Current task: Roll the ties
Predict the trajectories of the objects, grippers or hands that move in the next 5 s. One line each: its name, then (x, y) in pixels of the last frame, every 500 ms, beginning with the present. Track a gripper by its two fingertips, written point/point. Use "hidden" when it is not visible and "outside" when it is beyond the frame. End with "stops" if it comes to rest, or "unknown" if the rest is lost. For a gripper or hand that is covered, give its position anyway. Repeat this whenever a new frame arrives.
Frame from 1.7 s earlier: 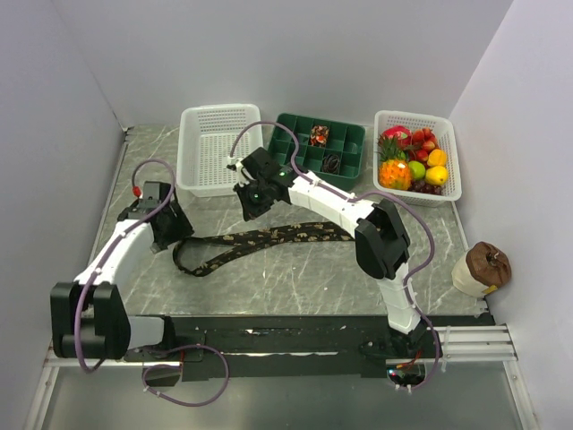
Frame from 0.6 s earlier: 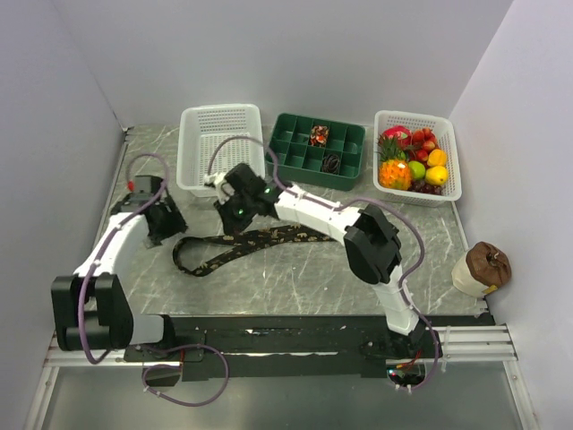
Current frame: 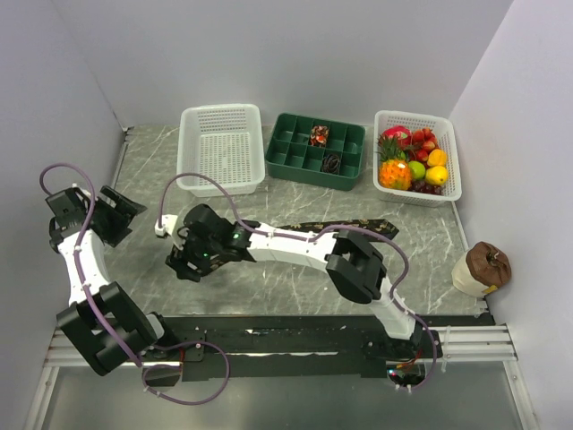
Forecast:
robot's left gripper: (130, 229)/(144, 208) (132, 224)/(145, 203) (130, 217)/(141, 195) (135, 218)/(147, 197) (164, 221)/(178, 203) (168, 225)/(181, 208) (176, 227)/(189, 213) (183, 220)/(188, 215) (189, 217)/(189, 217) (191, 226)/(191, 226) (182, 223)/(182, 223)
robot's right gripper: (179, 277)/(186, 255) (187, 282)/(194, 264) (188, 266)/(188, 266) (191, 241)/(191, 241) (192, 228)/(192, 228) (200, 231)/(200, 231) (201, 230)/(201, 230) (206, 224)/(206, 224) (207, 221)/(207, 221) (205, 221)/(205, 221) (204, 226)/(205, 226)

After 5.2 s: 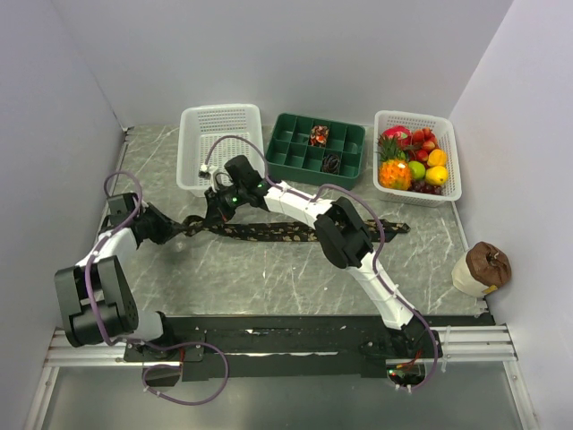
robot's left gripper: (183, 228)/(183, 228) (180, 223)/(180, 223) (176, 223)/(176, 223) (173, 227)/(173, 227) (164, 232)/(183, 216) (168, 232)/(185, 218) (182, 222)/(184, 220) (181, 219)/(181, 219) (181, 223)/(181, 223) (176, 231)/(187, 221) (162, 233)/(176, 216)
robot's right gripper: (205, 225)/(205, 225) (206, 229)/(208, 226) (214, 237)/(222, 229) (226, 222)/(235, 214) (294, 202)/(306, 200) (283, 203)/(294, 201) (241, 218)/(251, 211) (217, 222)/(226, 216) (202, 242)/(217, 225) (193, 236)/(208, 217) (190, 241)/(204, 221)

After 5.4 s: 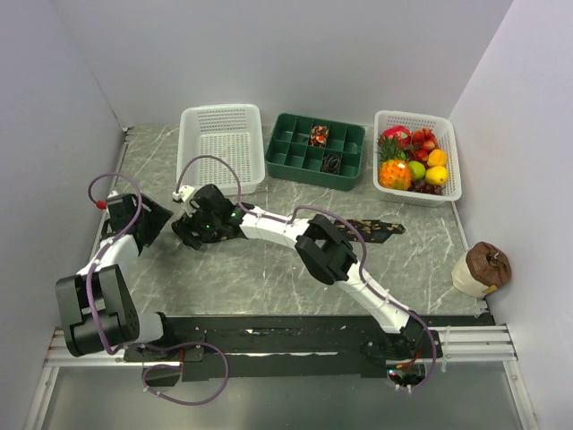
dark floral tie: (293, 230) (293, 231) (295, 232) (298, 233) (301, 232) (305, 232) (306, 232) (308, 232) (309, 232) (307, 232) (303, 232)
robot's left gripper: (158, 231)/(171, 213) (158, 227)/(170, 209) (157, 225)/(168, 207) (166, 237)/(177, 221) (180, 238)/(192, 225) (185, 234)/(193, 225) (183, 237)/(195, 223) (180, 226)/(191, 211) (189, 236)/(198, 226) (194, 229)/(194, 229) (185, 225)/(185, 225)
robot's right gripper: (185, 243)/(199, 225) (192, 235)/(199, 227) (198, 236)/(198, 236) (206, 237)/(206, 237) (208, 240)/(208, 240) (210, 238)/(210, 238) (210, 237)/(210, 237) (217, 233)/(217, 233) (214, 237)/(214, 237) (213, 238)/(213, 238) (212, 238)/(221, 230)

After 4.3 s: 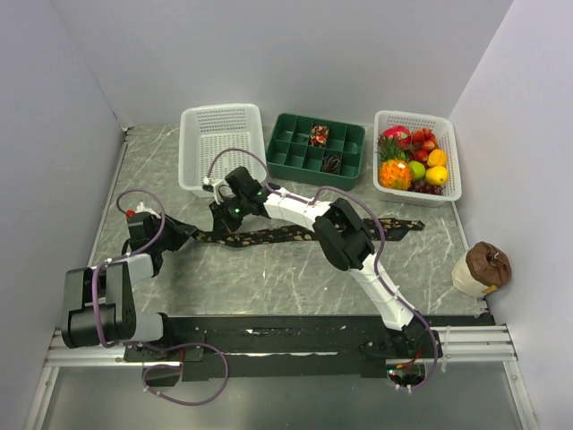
robot's left gripper: (193, 230)/(195, 228) (188, 226)/(188, 226) (183, 226)/(183, 226) (189, 228)/(189, 228) (191, 223)/(191, 223) (180, 233)/(193, 216) (183, 232)/(196, 220) (193, 230)/(200, 224) (193, 229)/(203, 221) (195, 229)/(203, 223) (203, 226)/(205, 224)
robot's right gripper: (214, 237)/(214, 237) (211, 240)/(219, 233) (207, 224)/(216, 216) (192, 241)/(206, 224) (195, 244)/(203, 233) (198, 248)/(198, 248) (207, 250)/(207, 250) stops

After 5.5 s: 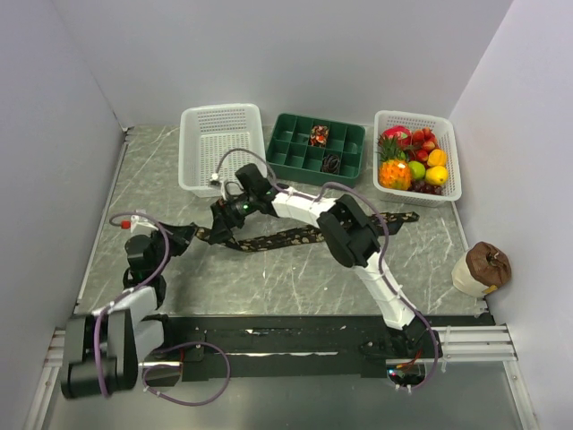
robot's left gripper: (195, 226)/(195, 226) (187, 244)/(187, 244) (187, 243)/(187, 243) (186, 243)/(186, 243) (184, 240)/(184, 240) (183, 238)/(183, 238) (191, 224)/(191, 224) (207, 230)/(207, 230) (214, 234)/(214, 234) (212, 231)/(212, 231) (224, 235)/(224, 235)
robot's right gripper: (209, 242)/(218, 232) (209, 223)/(216, 216) (201, 246)/(201, 246) (214, 240)/(214, 240) (215, 239)/(215, 239) (217, 245)/(217, 245) (214, 247)/(214, 247) (215, 247)/(215, 247) (219, 244)/(219, 244) (228, 229)/(228, 229) (237, 233)/(237, 233)

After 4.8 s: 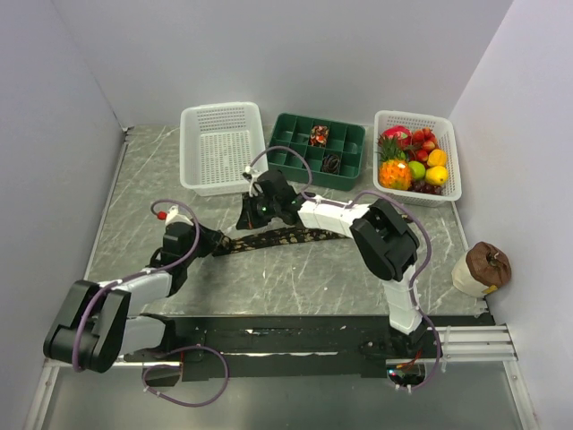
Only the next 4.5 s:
robot's left gripper: (221, 234)/(221, 234) (228, 236)/(228, 236) (228, 235)/(228, 235) (227, 235)/(228, 235) (227, 235)/(229, 234) (228, 234)/(229, 234) (225, 235)/(230, 231) (209, 231)/(225, 220) (205, 250)/(220, 236) (208, 243)/(216, 231)
robot's right gripper: (237, 227)/(237, 227) (231, 240)/(231, 240) stops

